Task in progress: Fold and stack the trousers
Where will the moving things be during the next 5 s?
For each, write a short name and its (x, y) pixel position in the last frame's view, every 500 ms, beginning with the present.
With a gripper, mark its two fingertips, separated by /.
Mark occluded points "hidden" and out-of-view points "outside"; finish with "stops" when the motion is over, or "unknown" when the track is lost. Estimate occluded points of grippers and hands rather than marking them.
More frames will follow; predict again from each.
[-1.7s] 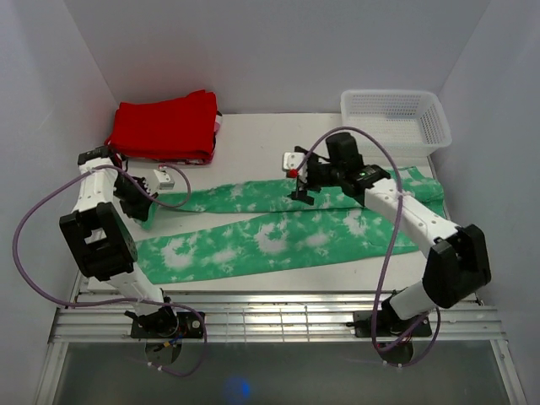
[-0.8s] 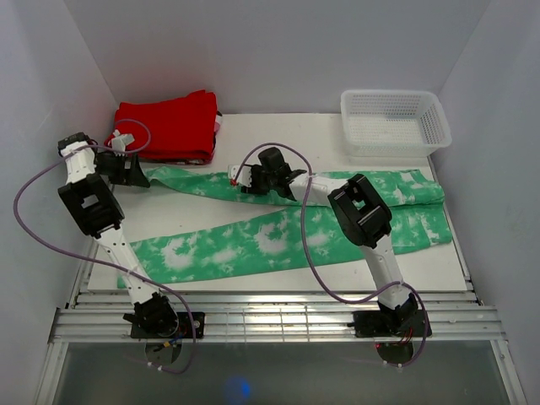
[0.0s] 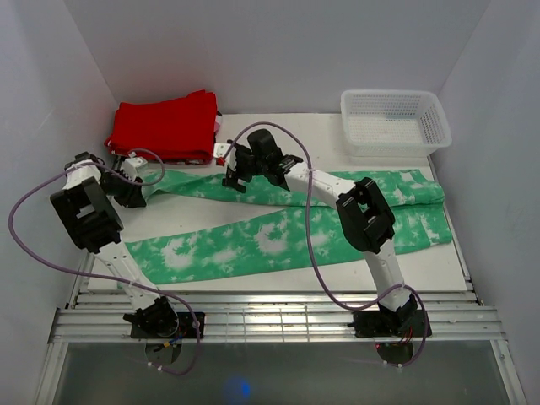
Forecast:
green tie-dye trousers: (291, 224) (294, 224) (294, 224) (294, 224) (295, 222) (295, 222) (295, 222) (295, 222) (291, 220) (285, 230) (281, 243)
robot's left gripper: (143, 200)/(147, 204) (183, 181)/(183, 181) (190, 184)/(190, 184) (194, 186)/(194, 186) (173, 163)/(190, 189) (180, 165)/(196, 194) (195, 164)/(205, 186) (187, 154)/(187, 154) (169, 144)/(169, 144) (134, 173)/(134, 173) (129, 183)/(129, 183)
robot's right gripper: (224, 184)/(228, 159) (209, 185)/(210, 156) (195, 194)/(193, 167) (193, 181)/(193, 178) (214, 163)/(214, 162) (209, 161)/(209, 161) (205, 173)/(205, 173) (233, 157)/(241, 148) (370, 154)/(381, 141) (392, 217)/(396, 212) (392, 221)/(408, 203)

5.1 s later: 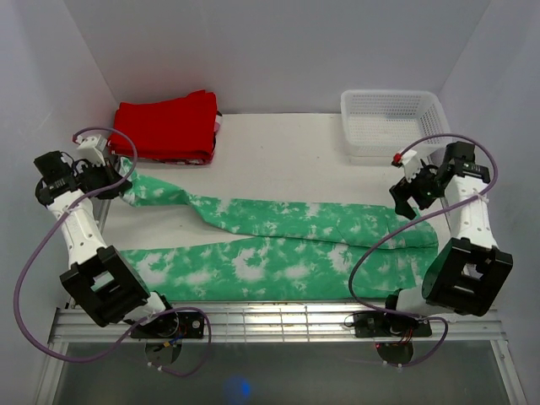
robot's left gripper: (130, 183)/(130, 183) (126, 179)/(126, 179) (107, 185)/(107, 185) (108, 194)/(108, 194) (111, 197)/(111, 197) (113, 199)/(113, 199) (104, 195)/(104, 195) (107, 195)/(107, 195) (122, 170)/(127, 171) (106, 198)/(123, 203) (143, 270)/(146, 271)
robot's right gripper: (396, 212)/(413, 194) (400, 213)/(421, 203) (416, 201)/(417, 201) (419, 196)/(438, 189) (381, 208)/(402, 204) (388, 209)/(389, 209) (432, 185)/(433, 185) (431, 188)/(432, 188) (408, 177)/(431, 176) (416, 196)/(437, 185) (402, 258)/(412, 251)

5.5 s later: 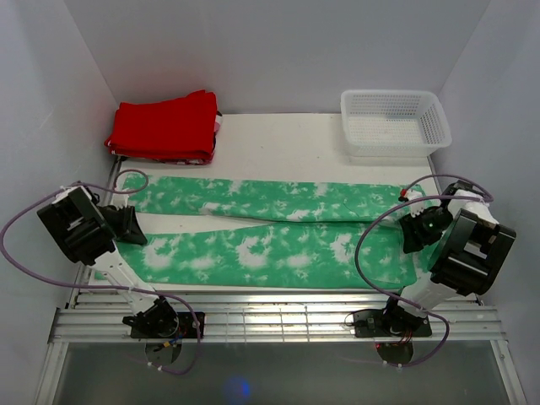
robot's left gripper: (143, 242)/(146, 241) (151, 201)/(159, 204) (282, 231)/(283, 241) (318, 264)/(318, 270) (316, 281)/(314, 297) (239, 212)/(245, 223) (160, 271)/(167, 275) (156, 240)/(162, 241) (149, 193)/(158, 197) (176, 174)/(185, 177) (154, 195)/(164, 199)
robot's right gripper: (404, 251)/(414, 245) (388, 196)/(393, 193) (359, 200)/(361, 199) (359, 183)/(360, 182) (362, 187)/(369, 182) (388, 208)/(400, 199) (391, 252)/(398, 246) (396, 252)/(404, 247) (397, 223)/(405, 218) (380, 208)/(385, 205) (379, 216)/(382, 213)

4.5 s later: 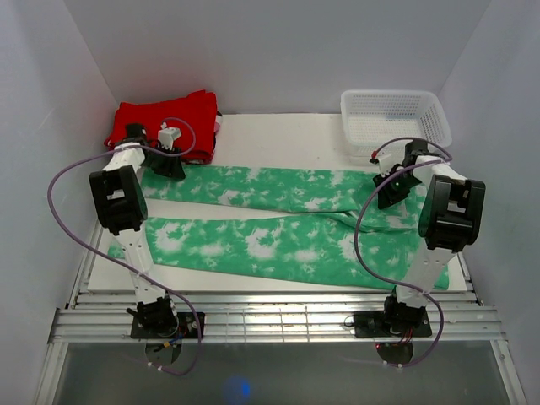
green tie-dye trousers: (287, 227) (285, 233) (283, 237) (283, 237) (283, 237) (286, 230) (289, 222) (289, 237) (289, 238) (288, 237) (287, 229)
robot's left gripper: (175, 174)/(184, 177) (152, 196)/(163, 200) (134, 157)/(145, 173) (149, 178)/(152, 188) (152, 186)/(153, 189) (153, 187)/(153, 187) (146, 161)/(146, 161) (125, 226)/(129, 229) (88, 231)/(103, 244) (133, 249)/(145, 257) (149, 222)/(150, 223)
robot's right gripper: (380, 208)/(384, 205) (379, 217)/(382, 214) (386, 204)/(398, 188) (406, 196)/(419, 180) (404, 195)/(415, 179) (406, 195)/(406, 195) (422, 154)/(423, 154) (413, 242)/(416, 233) (445, 232)/(457, 207) (399, 249)/(406, 231) (407, 248)/(408, 247)

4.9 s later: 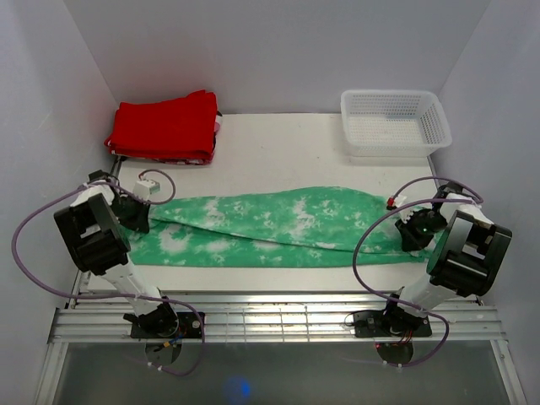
green tie-dye trousers: (287, 230) (289, 221) (291, 231) (292, 240) (290, 241) stops
robot's left gripper: (147, 230)/(148, 230) (148, 202)/(149, 203) (130, 195)/(131, 196) (117, 248)/(132, 268) (107, 240)/(122, 247) (135, 248)/(136, 248) (115, 189)/(137, 201) (263, 248)/(265, 257) (270, 252)/(274, 264) (259, 255)/(265, 266) (249, 252)/(255, 260)
robot's right gripper: (406, 249)/(407, 247) (410, 242)/(411, 241) (414, 233)/(415, 232) (426, 243)/(426, 241) (424, 251)/(425, 249) (407, 257)/(408, 254) (408, 239)/(420, 222) (384, 258)/(388, 250) (363, 266)/(364, 255) (364, 253)/(364, 252) (367, 263)/(367, 263)

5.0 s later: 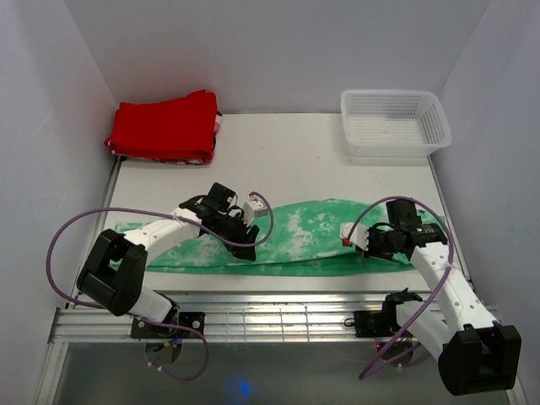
green tie-dye trousers: (286, 241) (288, 243) (289, 244) (288, 244) (287, 242) (284, 247) (283, 250) (281, 246) (277, 240) (271, 243) (270, 246)
robot's left gripper: (250, 251)/(256, 259) (248, 252)/(251, 257) (242, 265)/(243, 271) (241, 267)/(241, 267) (239, 263)/(239, 263) (236, 271)/(236, 271) (235, 280)/(235, 280) (232, 275)/(232, 275) (236, 227)/(240, 248) (271, 185)/(281, 198) (304, 203)/(313, 211)
robot's right gripper: (367, 250)/(367, 250) (367, 271)/(367, 271) (366, 270)/(366, 270) (366, 270)/(366, 270) (364, 256)/(364, 256) (367, 266)/(367, 266) (365, 273)/(365, 273) (371, 255)/(376, 236) (393, 211)/(405, 203) (369, 220)/(369, 219) (366, 237)/(366, 236)

